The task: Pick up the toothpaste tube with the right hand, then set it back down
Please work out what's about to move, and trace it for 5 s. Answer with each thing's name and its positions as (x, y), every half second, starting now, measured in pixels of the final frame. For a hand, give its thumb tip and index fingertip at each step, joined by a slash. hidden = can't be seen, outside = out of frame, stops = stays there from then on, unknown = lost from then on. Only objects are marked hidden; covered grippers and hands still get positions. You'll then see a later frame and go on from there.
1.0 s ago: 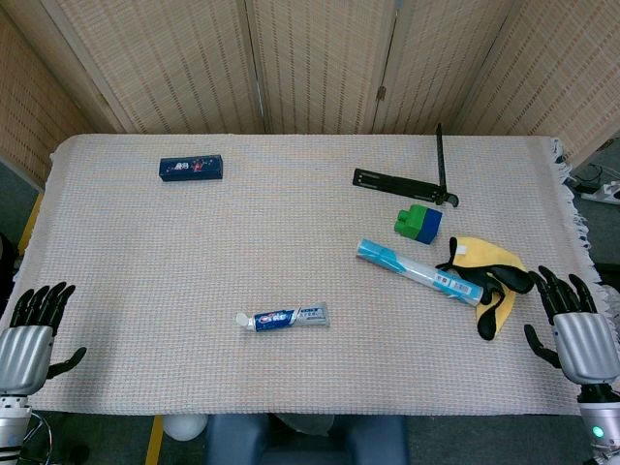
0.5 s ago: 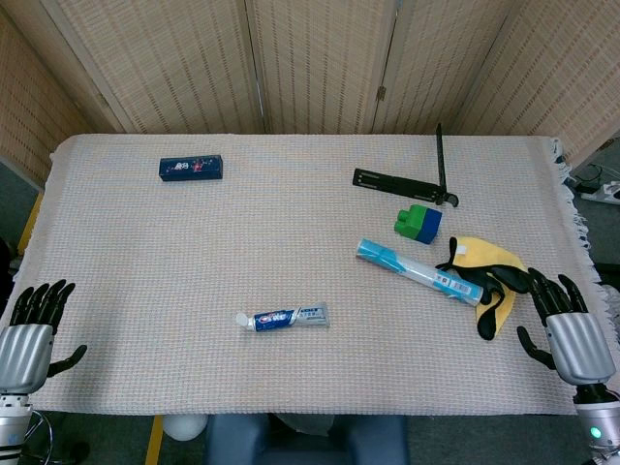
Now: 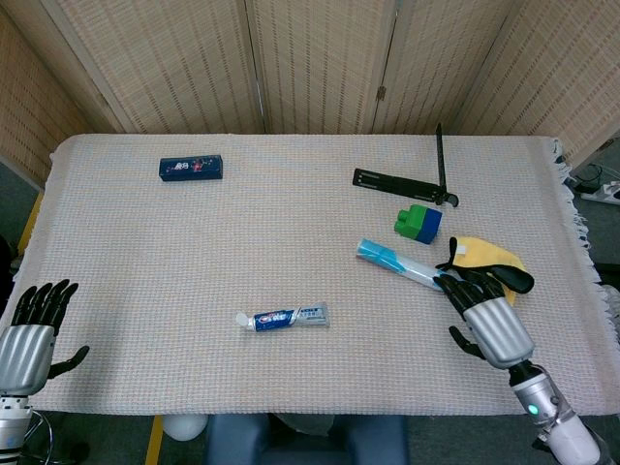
blue and white toothpaste tube: (285, 318) (285, 318) (285, 318) (285, 318) (284, 321) (282, 312) (294, 294) (299, 292) (300, 298) (297, 293) (312, 284)
left robot hand: (87, 348)/(77, 285) (85, 351)/(75, 287) (84, 350)/(74, 286) (79, 351)/(68, 286) (82, 351)/(71, 287) (119, 341)/(124, 284) (192, 329)/(220, 296) (231, 329)/(268, 314) (226, 325)/(262, 305) (220, 323)/(252, 301) (220, 313)/(243, 279)
right robot hand: (451, 328)/(435, 278) (363, 337)/(335, 296) (312, 331)/(287, 302) (295, 329)/(273, 303) (291, 328)/(275, 306) (292, 320)/(276, 298) (306, 301)/(286, 280) (310, 297)/(289, 277) (309, 303)/(289, 283) (311, 298)/(292, 277) (323, 293)/(311, 272)

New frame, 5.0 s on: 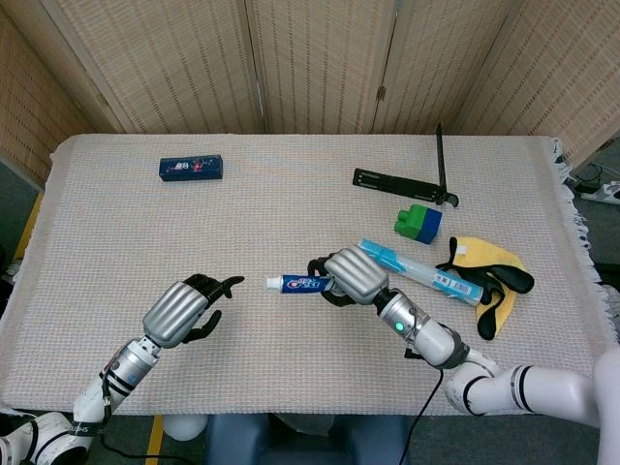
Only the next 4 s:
blue and white toothpaste tube: (312, 284) (295, 303) (269, 316) (261, 322) (263, 323) (274, 317) (301, 307) (306, 305) (306, 307)
left robot hand: (220, 313)/(243, 279) (217, 306)/(231, 247) (232, 312)/(243, 242) (252, 314)/(260, 245) (260, 309)/(266, 243) (248, 306)/(249, 239) (209, 295)/(201, 232) (158, 294)/(146, 232) (115, 296)/(106, 236)
right robot hand: (323, 293)/(311, 272) (304, 314)/(295, 292) (277, 328)/(270, 305) (264, 333)/(257, 310) (262, 333)/(255, 310) (277, 327)/(269, 305) (314, 313)/(300, 285) (385, 297)/(367, 263) (468, 286)/(455, 259)

